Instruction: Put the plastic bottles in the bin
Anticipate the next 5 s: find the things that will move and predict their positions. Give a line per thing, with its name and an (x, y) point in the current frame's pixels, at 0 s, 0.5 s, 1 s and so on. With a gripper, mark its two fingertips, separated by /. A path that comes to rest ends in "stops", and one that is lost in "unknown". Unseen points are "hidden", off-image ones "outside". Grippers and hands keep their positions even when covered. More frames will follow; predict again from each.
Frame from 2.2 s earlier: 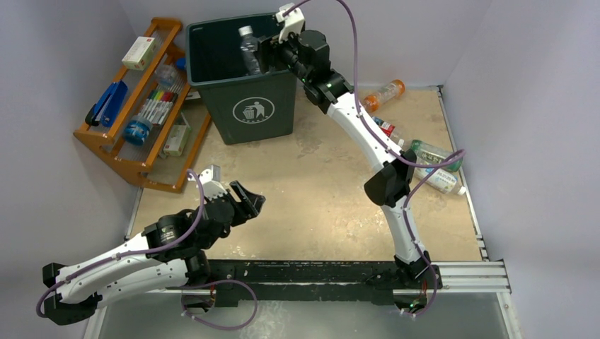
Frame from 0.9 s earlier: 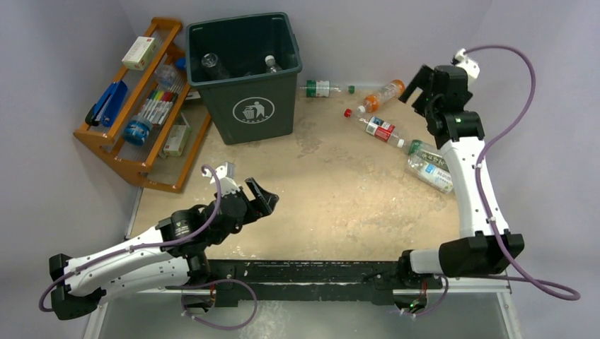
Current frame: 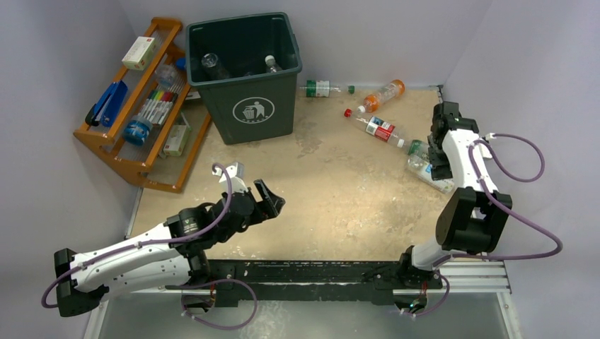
clear bottle with white and blue label: (435, 176) (435, 176) (435, 176) (432, 177) (422, 180) (409, 184) (391, 182) (358, 160) (328, 114) (305, 73) (292, 37)
robot's right gripper: (437, 153)/(440, 179) (439, 164)/(439, 189) (441, 167)/(441, 190) (437, 169)/(439, 192) (429, 179)/(434, 197) (400, 178)/(408, 192) (376, 180)/(387, 192) (346, 164)/(360, 170) (320, 129)/(334, 129) (300, 86)/(309, 80) (284, 53)/(294, 49)

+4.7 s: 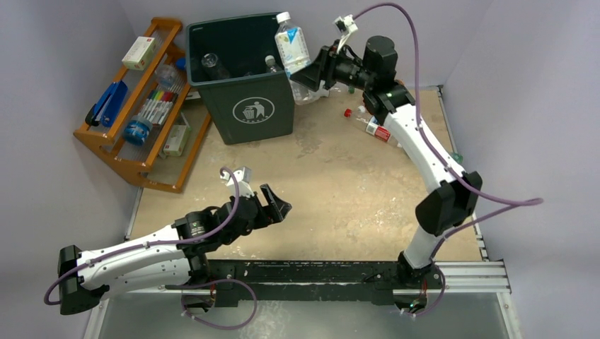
clear bottle with white and blue label: (296, 58) (290, 23) (286, 19) (239, 64) hidden hidden hidden hidden hidden hidden hidden
robot's right gripper: (292, 75)/(302, 69) (283, 38)/(293, 35) (277, 33)/(288, 31) (274, 27)/(293, 22) (331, 37)/(358, 40) (415, 89)/(440, 103) (440, 120)/(462, 137) (436, 126)/(457, 142) (432, 138)/(452, 155) (426, 149)/(446, 167) (440, 119)/(460, 137)

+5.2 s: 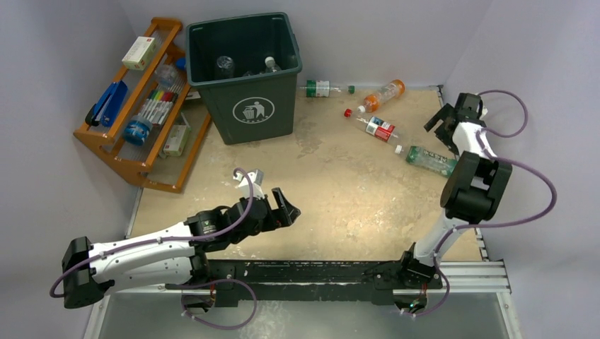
green bottle with white cap: (428, 160) (428, 159) (424, 166) (423, 167) (424, 167) (418, 169) (416, 169) (415, 169) (414, 169) stops
robot's left gripper: (277, 215)/(299, 211) (283, 215)/(305, 212) (283, 219)/(304, 215) (290, 228)/(312, 227) (294, 232)/(317, 232) (292, 230)/(315, 230) (295, 231)/(317, 231) stops
robot's right gripper: (431, 131)/(451, 148) (429, 137)/(449, 153) (426, 147)/(447, 164) (418, 154)/(438, 171) (427, 136)/(447, 154) (424, 151)/(442, 169) (418, 161)/(438, 179) (414, 163)/(435, 179) (406, 163)/(427, 176) (414, 143)/(435, 158) (408, 151)/(426, 167)

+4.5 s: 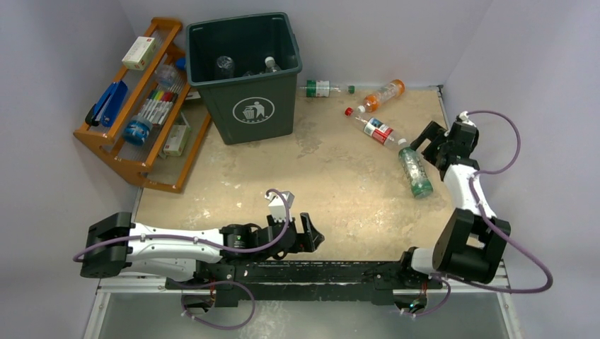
green bottle with white cap: (413, 169) (410, 169) (407, 169) (401, 160) (390, 123) (378, 85) (362, 48) (319, 26) (292, 20) (276, 33) (267, 60)
robot's left gripper: (300, 236)/(323, 236) (296, 233)/(319, 234) (297, 235)/(320, 235) (300, 237)/(323, 238) (300, 236)/(323, 237) (298, 236)/(321, 237) (297, 235)/(321, 235) (296, 233)/(319, 233) (290, 233)/(312, 233) (287, 233)/(310, 233) (280, 232)/(303, 233)
robot's right gripper: (413, 144)/(434, 159) (409, 149)/(428, 165) (402, 162)/(420, 177) (388, 170)/(404, 181) (379, 170)/(391, 176) (379, 116)/(391, 121) (350, 63)/(361, 66) (309, 41)/(318, 44) (278, 37)/(286, 38) (275, 34)/(286, 35) (277, 33)/(292, 35)

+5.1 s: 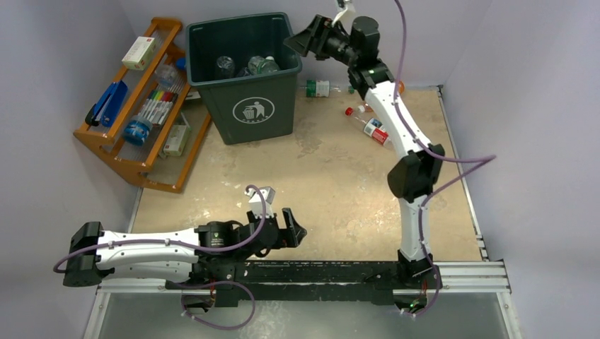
clear bottle with red cap and label: (374, 128) (374, 128) (374, 128) (372, 130) (368, 132) (364, 129) (362, 120) (356, 51) (323, 22) (296, 18) (280, 17)
robot's left gripper: (281, 231)/(305, 231) (288, 214)/(314, 210) (301, 204)/(326, 201) (303, 198)/(327, 194) (309, 195)/(332, 192) (294, 185)/(316, 179) (293, 180)/(314, 174) (290, 190)/(310, 184) stops
robot's right gripper: (287, 40)/(303, 42) (372, 63)/(391, 69) (378, 116)/(397, 124) (377, 120)/(395, 127) (367, 129)/(386, 134) (354, 149)/(370, 151) (360, 139)/(375, 141) (363, 77)/(379, 78) (316, 49)/(332, 45) (292, 37)/(306, 34) (274, 40)/(287, 37)

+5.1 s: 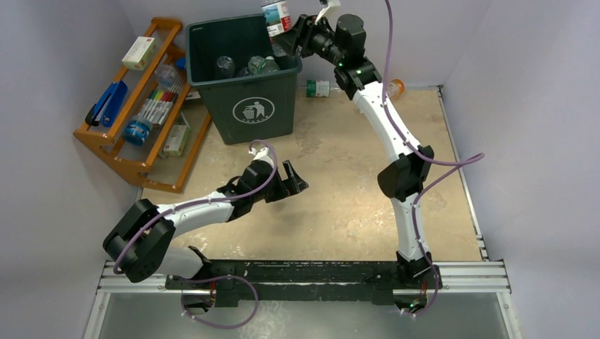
clear bottle with red cap and label: (277, 17) (275, 18) (253, 45) (239, 62) stops
robot's left gripper: (286, 191)/(306, 185) (285, 192)/(305, 186) (279, 190)/(299, 183) (266, 191)/(287, 183) (266, 194)/(289, 187) (268, 182)/(292, 174) (282, 168)/(307, 162) (282, 187)/(306, 182) (279, 185)/(304, 180) (275, 190)/(297, 184) (275, 187)/(298, 181)
robot's right gripper: (274, 38)/(286, 35) (271, 38)/(286, 35) (268, 41)/(285, 37) (298, 55)/(318, 51) (338, 98)/(361, 97) (326, 130)/(345, 131) (324, 142)/(342, 144) (321, 144)/(338, 145) (314, 157)/(330, 158) (328, 108)/(348, 118) (361, 97)/(378, 112)

